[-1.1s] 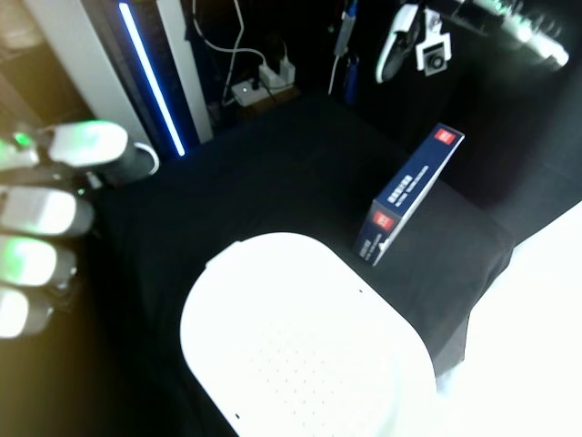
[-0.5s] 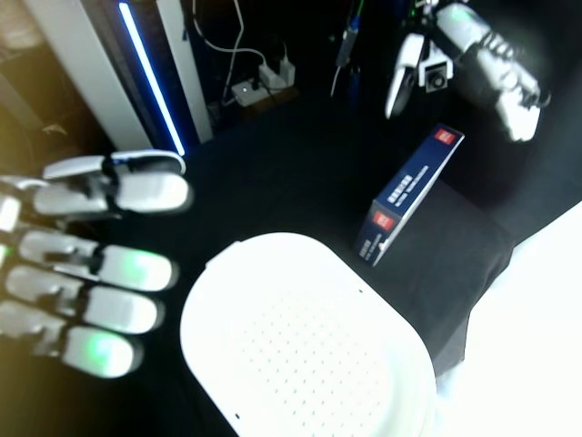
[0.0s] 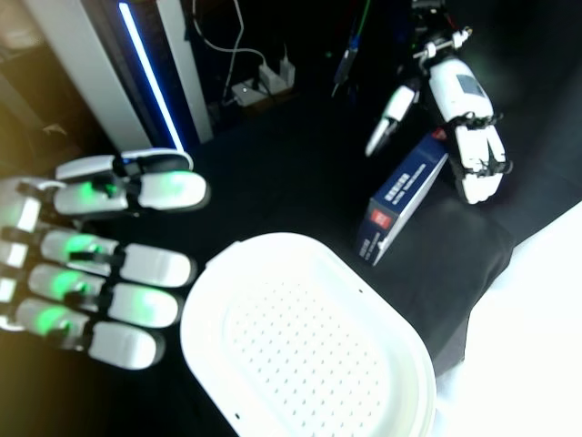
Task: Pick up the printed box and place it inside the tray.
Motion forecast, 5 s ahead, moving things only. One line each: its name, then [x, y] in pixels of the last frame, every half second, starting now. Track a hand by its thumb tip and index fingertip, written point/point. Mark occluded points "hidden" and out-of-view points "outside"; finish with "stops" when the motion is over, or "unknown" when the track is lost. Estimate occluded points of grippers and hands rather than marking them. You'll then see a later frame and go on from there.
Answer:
blue and white printed box: [404, 198] [405, 191] [397, 180] [351, 159] [313, 173] [305, 187] [298, 202] [289, 221] [280, 243] [270, 265] [264, 295]
left robot hand: [189, 165]/[206, 190] [201, 167]/[226, 191] [218, 166]/[256, 185] [250, 151]/[322, 152] [267, 156]/[358, 145] [264, 173]/[337, 175] [260, 191]/[316, 205] [258, 209]/[307, 227] [255, 225]/[305, 244] [253, 242]/[304, 260] [263, 221]/[346, 221]
right robot hand: [369, 153]/[474, 200] [388, 139]/[457, 182] [397, 117]/[436, 157] [369, 79]/[401, 126] [345, 101]/[382, 150] [339, 94]/[438, 129] [334, 87]/[494, 107] [332, 83]/[494, 95] [332, 83]/[457, 90] [332, 82]/[419, 86] [340, 70]/[425, 89]

